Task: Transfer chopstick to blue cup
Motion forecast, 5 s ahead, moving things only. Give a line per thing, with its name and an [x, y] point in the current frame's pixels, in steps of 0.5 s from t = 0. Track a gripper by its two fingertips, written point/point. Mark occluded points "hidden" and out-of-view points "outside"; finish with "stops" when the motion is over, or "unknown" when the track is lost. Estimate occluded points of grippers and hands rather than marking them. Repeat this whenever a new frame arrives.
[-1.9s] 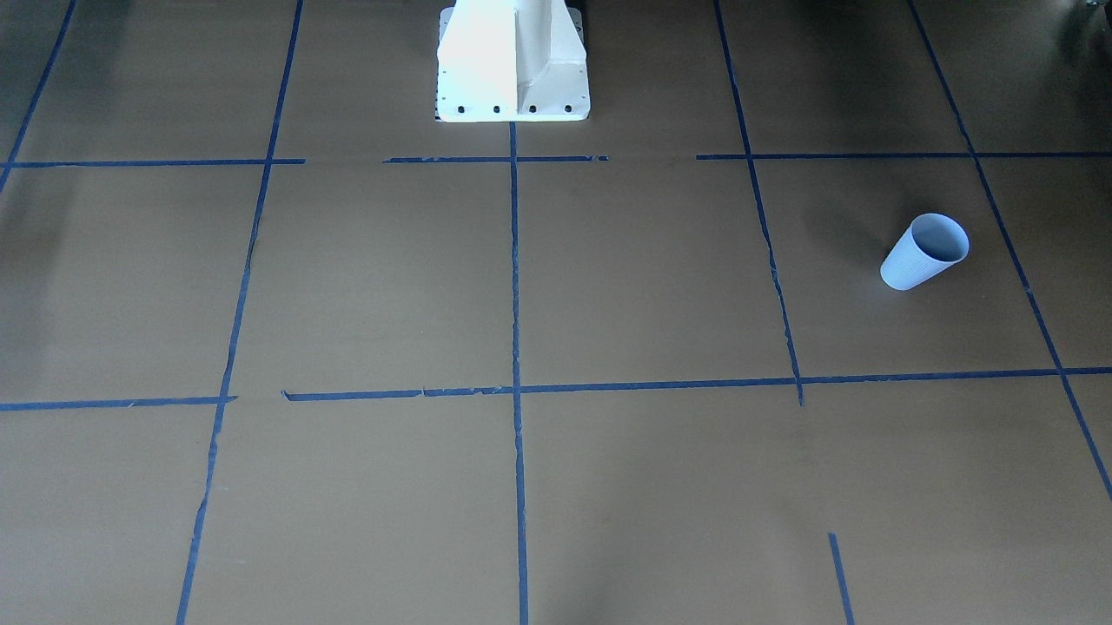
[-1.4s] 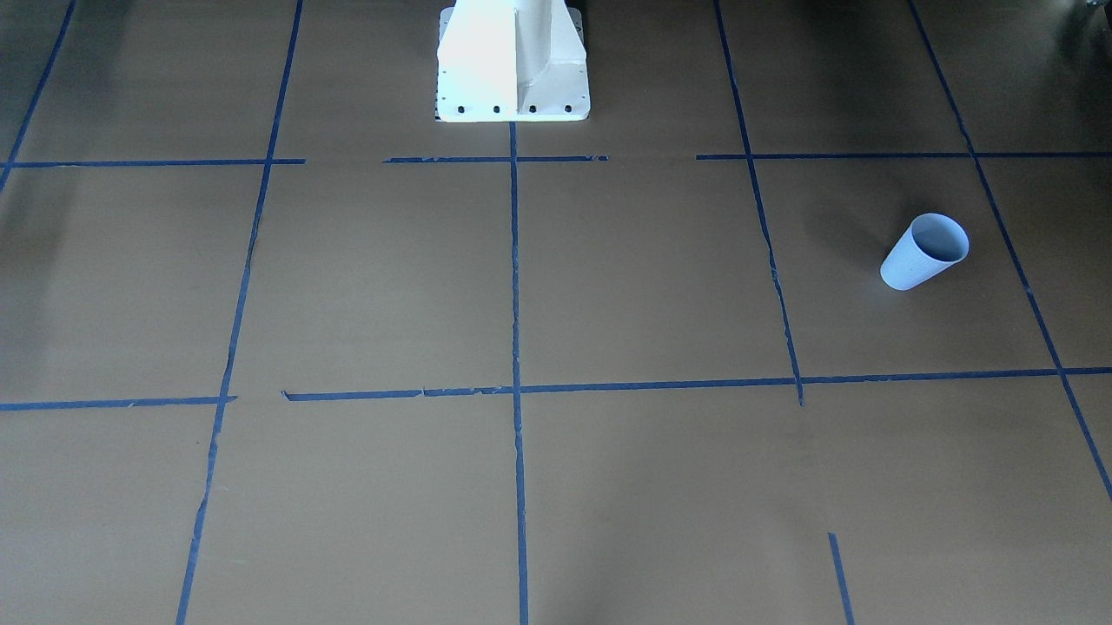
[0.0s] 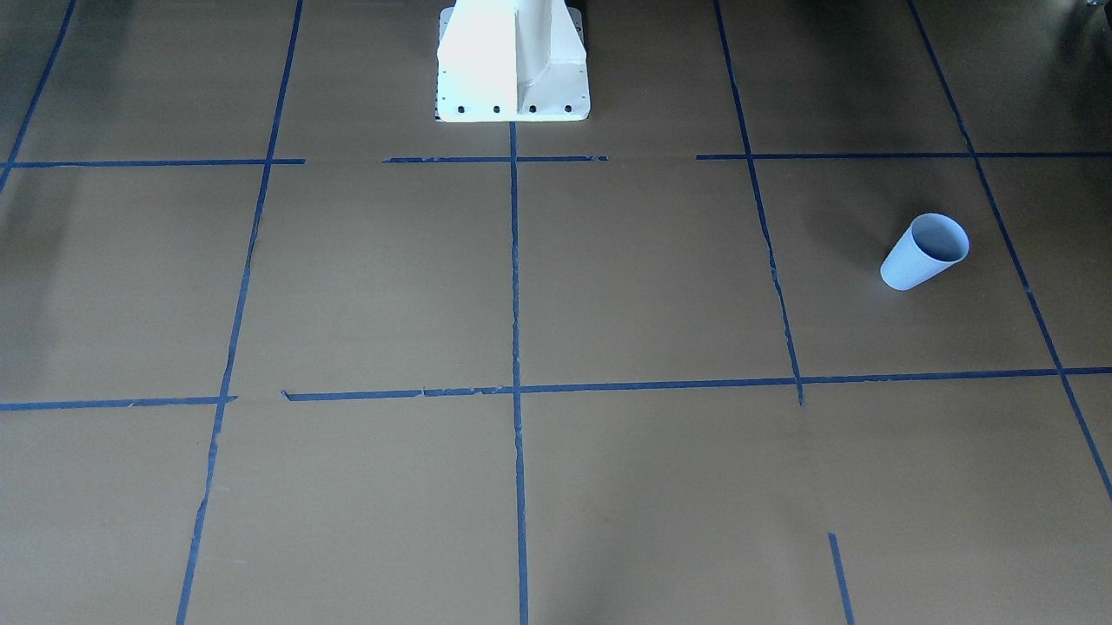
light blue cup: [924, 252] [924, 252] [924, 252] [924, 252] [924, 252] [919, 248] [877, 237] [744, 225] [610, 214] [534, 236] [511, 251]
robot's left gripper: outside outside/[1052, 229] [1008, 230]/[953, 231] [978, 232]/[924, 234] [969, 233]/[920, 235] [951, 241]/[935, 241] [922, 229]/[919, 229] [825, 205]/[822, 205] [639, 183]/[637, 184] [549, 233]/[546, 233] [536, 239]/[533, 239]

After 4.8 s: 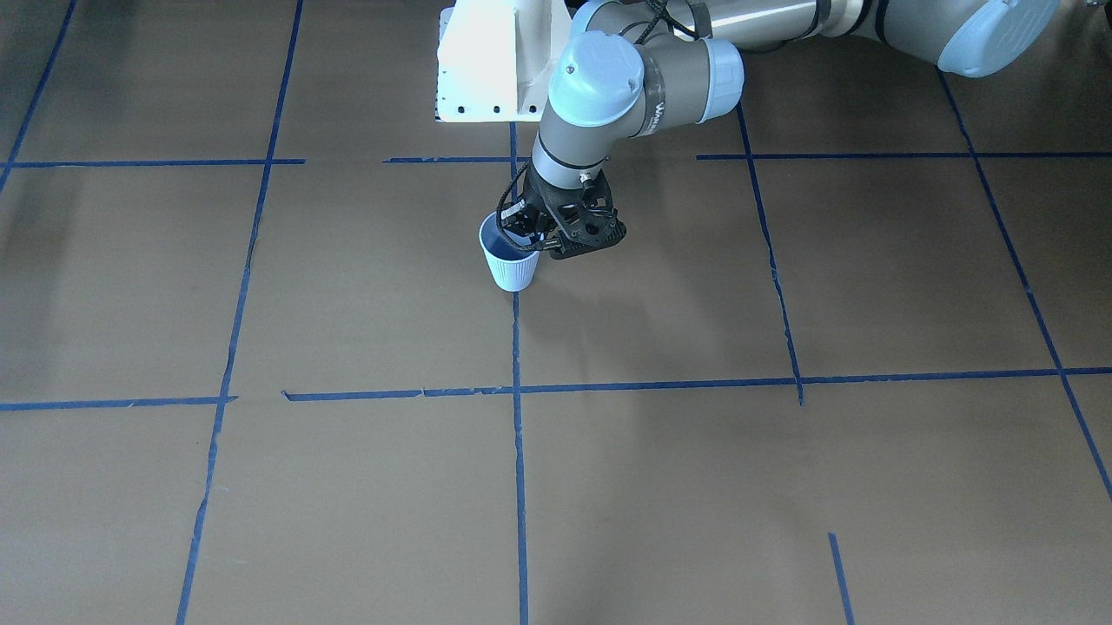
robot's left gripper: [537, 239]/[534, 239] [534, 240]/[530, 241] [558, 241]/[518, 250] [589, 224]/[530, 236] [663, 169]/[604, 184] [767, 143]/[701, 158] [876, 152]/[803, 167] [942, 157]/[867, 171] stops

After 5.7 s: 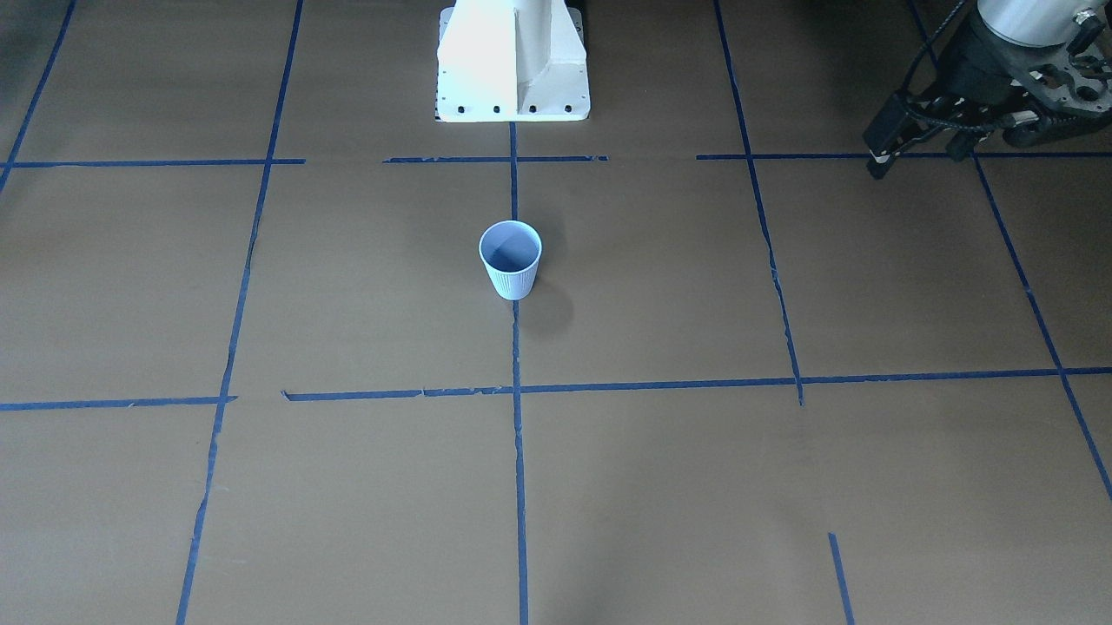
pink chopstick: hidden hidden hidden hidden hidden [405, 205] [465, 218] [493, 238] [504, 262] stops
robot's left gripper: [947, 157]/[874, 173] [947, 156]/[873, 172] [958, 155]/[884, 170] [1022, 158]/[942, 166] [1098, 167]/[1012, 169] outside/[1064, 179] outside/[1074, 186] outside/[1076, 193] outside/[1078, 195] outside/[1085, 196] outside
robot's right gripper: outside outside outside outside [102, 267]/[92, 266] [388, 227]/[378, 227] [500, 242]/[492, 241] [519, 254]/[512, 254] [538, 254]/[489, 250] [487, 239]/[400, 235] [233, 244]/[133, 256]

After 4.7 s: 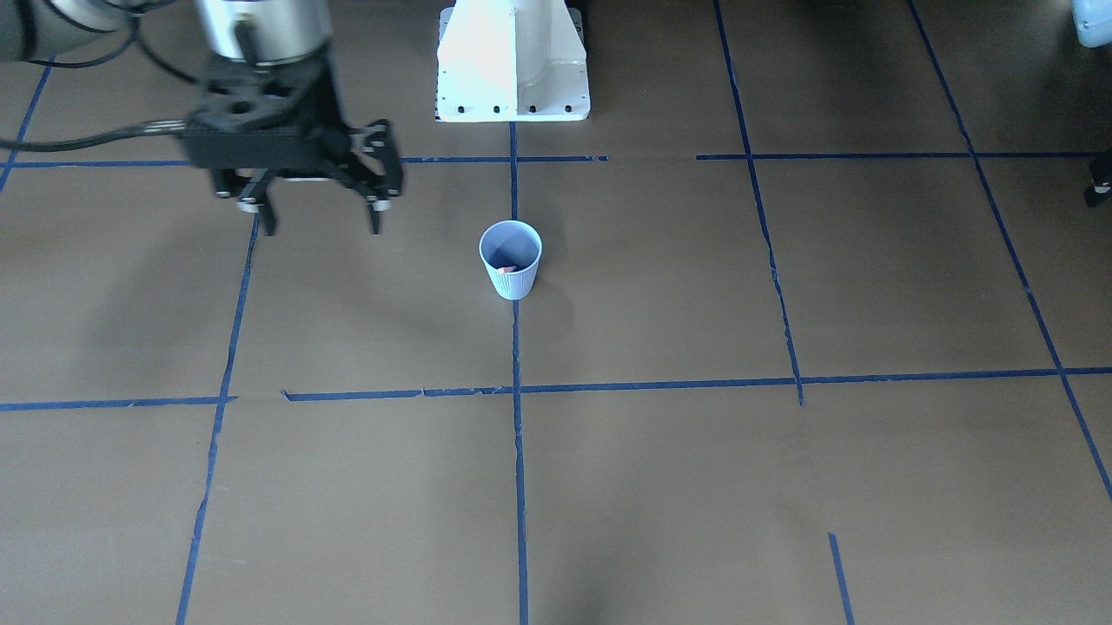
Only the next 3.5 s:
robot's left gripper: outside/[1090, 199] outside outside outside outside outside stops
robot's right gripper: [394, 236]/[302, 239] [116, 249]/[13, 267] outside outside outside outside outside outside

